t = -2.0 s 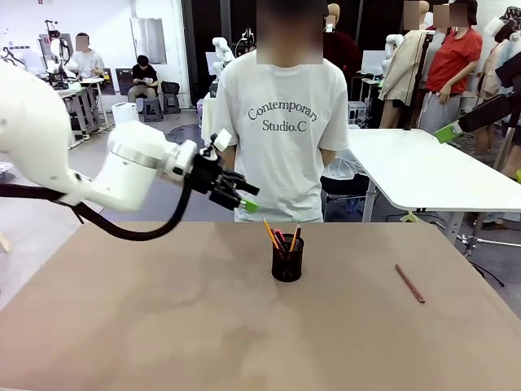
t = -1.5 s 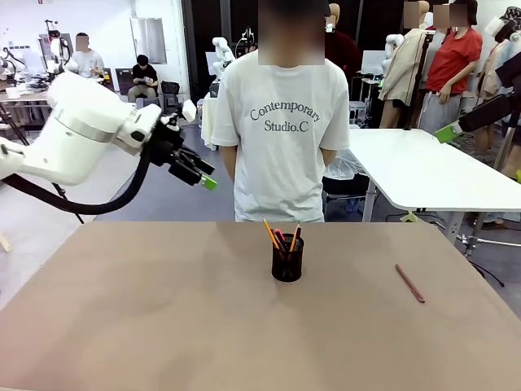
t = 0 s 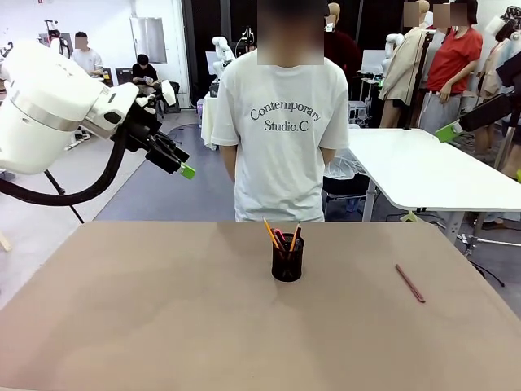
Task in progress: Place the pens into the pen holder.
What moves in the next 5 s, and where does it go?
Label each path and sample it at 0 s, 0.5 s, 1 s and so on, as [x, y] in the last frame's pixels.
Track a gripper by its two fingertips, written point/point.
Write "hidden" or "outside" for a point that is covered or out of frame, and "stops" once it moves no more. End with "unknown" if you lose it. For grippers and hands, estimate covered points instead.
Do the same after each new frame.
robot's right gripper: [452, 132]/[439, 137] [452, 132]/[439, 137] [454, 140]/[439, 145] [454, 188]/[426, 195] [447, 221]/[416, 229] [446, 226]/[415, 234] [432, 237]/[401, 244] [428, 256]/[397, 263] [426, 268]/[395, 273] [422, 266]/[392, 270] [416, 270]/[395, 273]

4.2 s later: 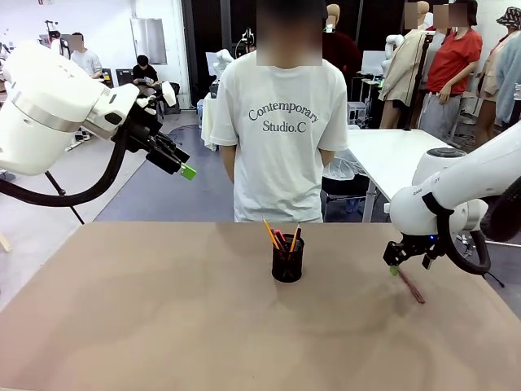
reddish-pink pen: [410, 283] [410, 283] [411, 283] [410, 283] [399, 266] [371, 219] [346, 180] [340, 168] [335, 173] [321, 182] [315, 186]
robot's right gripper: [424, 266]/[394, 271] [421, 268]/[392, 272] [414, 271]/[398, 272] [407, 273]/[403, 273] [393, 260]/[390, 260] [359, 203]/[357, 202] [339, 154]/[338, 154] [337, 151]/[337, 151] [336, 153]/[335, 153] [318, 167]/[317, 168] [312, 170]/[312, 171]

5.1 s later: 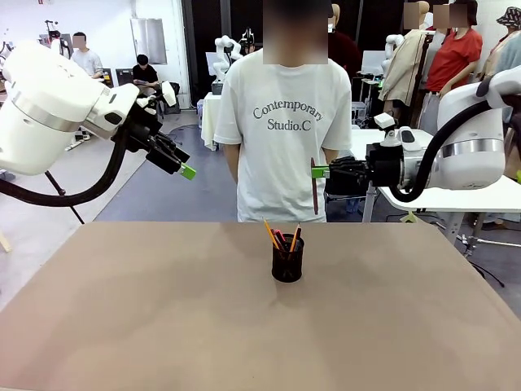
reddish-pink pen: [314, 187] [310, 191] [298, 211] [295, 225] [290, 238] [282, 253] stops
robot's right gripper: [312, 170]/[312, 171] [308, 176]/[308, 177] [296, 195]/[296, 196] [292, 210]/[292, 211] [291, 214]/[291, 216] [292, 211]/[293, 221] [297, 204]/[299, 220] [299, 204]/[302, 220] [318, 193]/[321, 204] [353, 173]/[355, 185] [390, 156]/[393, 169]

